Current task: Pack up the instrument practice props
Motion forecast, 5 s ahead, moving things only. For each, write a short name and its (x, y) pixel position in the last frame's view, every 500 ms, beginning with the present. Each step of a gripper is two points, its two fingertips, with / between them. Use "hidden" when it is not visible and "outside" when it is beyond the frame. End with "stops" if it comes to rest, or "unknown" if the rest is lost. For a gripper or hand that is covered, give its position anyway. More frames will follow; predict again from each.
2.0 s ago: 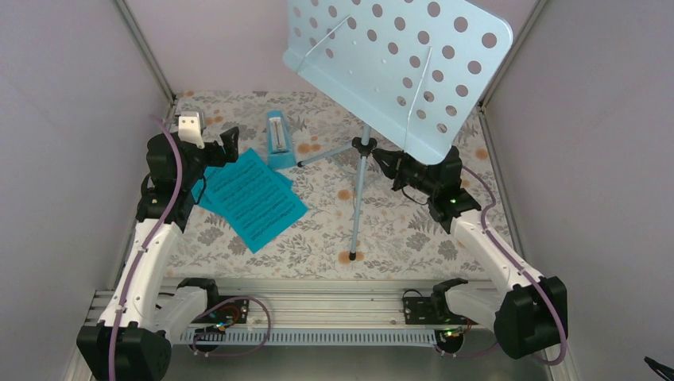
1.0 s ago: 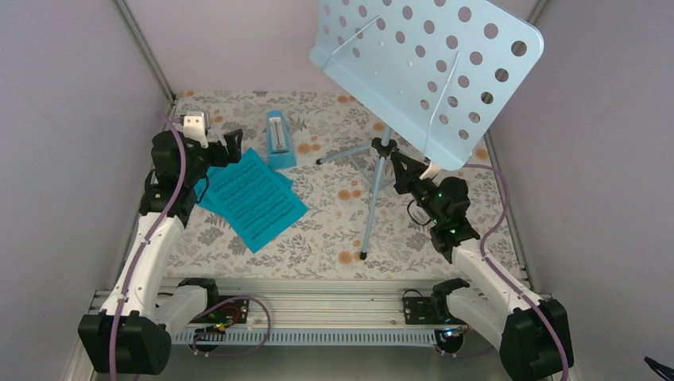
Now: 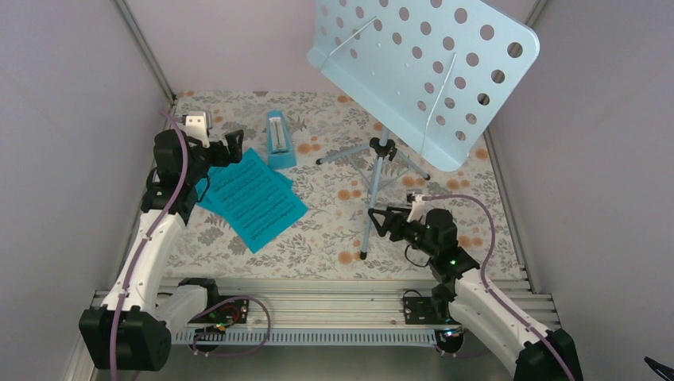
light blue music stand: (416, 113) (409, 113) (390, 114) stops
robot's left gripper: (208, 131)/(242, 132) (209, 131)/(242, 132) (209, 132)/(242, 132) (210, 132)/(243, 133) (211, 132)/(244, 133) (211, 132)/(244, 133) (211, 133)/(244, 134) (213, 133)/(245, 134) (251, 136)/(280, 146) (341, 176)/(353, 191) (354, 183)/(361, 194)
robot's right gripper: (369, 211)/(386, 209) (345, 228)/(362, 224) (322, 226)/(344, 220) (371, 199)/(394, 197) (376, 168)/(390, 165) (376, 160)/(380, 158) (376, 155)/(378, 154) (376, 155)/(378, 154) (408, 149)/(430, 147) (385, 121)/(393, 107) (362, 118)/(364, 104)

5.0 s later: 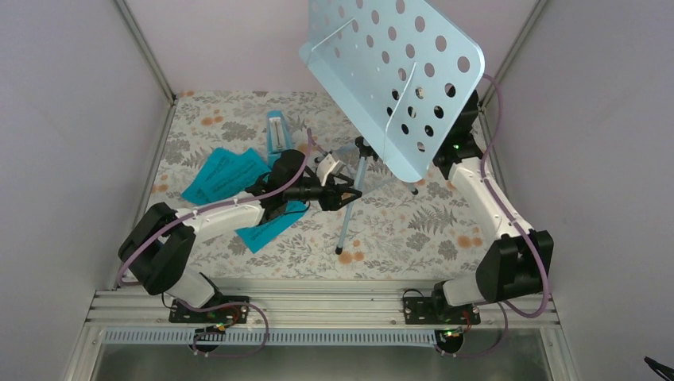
light blue music stand: (389, 111) (393, 113) (397, 113) (396, 112) (392, 112) (397, 112) (407, 116) (412, 118) (412, 121) (396, 124) (379, 128)
robot's left gripper: (354, 184)/(361, 195) (358, 187)/(359, 189) (360, 188)/(361, 190) (364, 186)/(365, 188) (365, 185)/(367, 187) (360, 181)/(365, 190) (357, 168)/(368, 198) (382, 175)/(391, 200) (378, 182)/(384, 195) (351, 191)/(360, 200) (329, 180)/(339, 188)
robot's right gripper: (361, 118)/(363, 104) (362, 115)/(364, 102) (365, 111)/(367, 105) (365, 119)/(367, 113) (362, 126)/(365, 119) (366, 133)/(370, 128) (370, 138)/(373, 132) (372, 137)/(375, 133) (376, 139)/(380, 135) (406, 142)/(431, 143) (471, 161)/(491, 180)

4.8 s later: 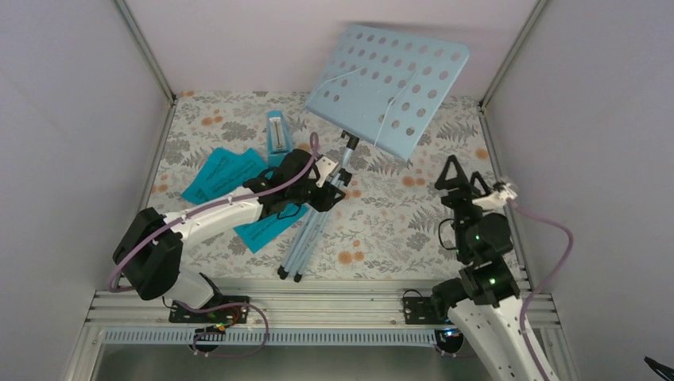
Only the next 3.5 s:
light blue music stand: (375, 124) (387, 137) (390, 162) (393, 188) (397, 207) stops
robot's left gripper: (334, 186)/(344, 194) (327, 184)/(335, 196) (333, 190)/(338, 204) (344, 202)/(346, 215) (348, 213)/(350, 227) (365, 186)/(370, 214) (298, 108)/(324, 131) (163, 148)/(196, 139)
robot's right gripper: (451, 156)/(474, 172) (485, 146)/(510, 164) (474, 140)/(503, 152) (464, 140)/(494, 152) (461, 141)/(491, 153) (436, 142)/(470, 147) (421, 115)/(458, 120) (446, 159)/(476, 169)

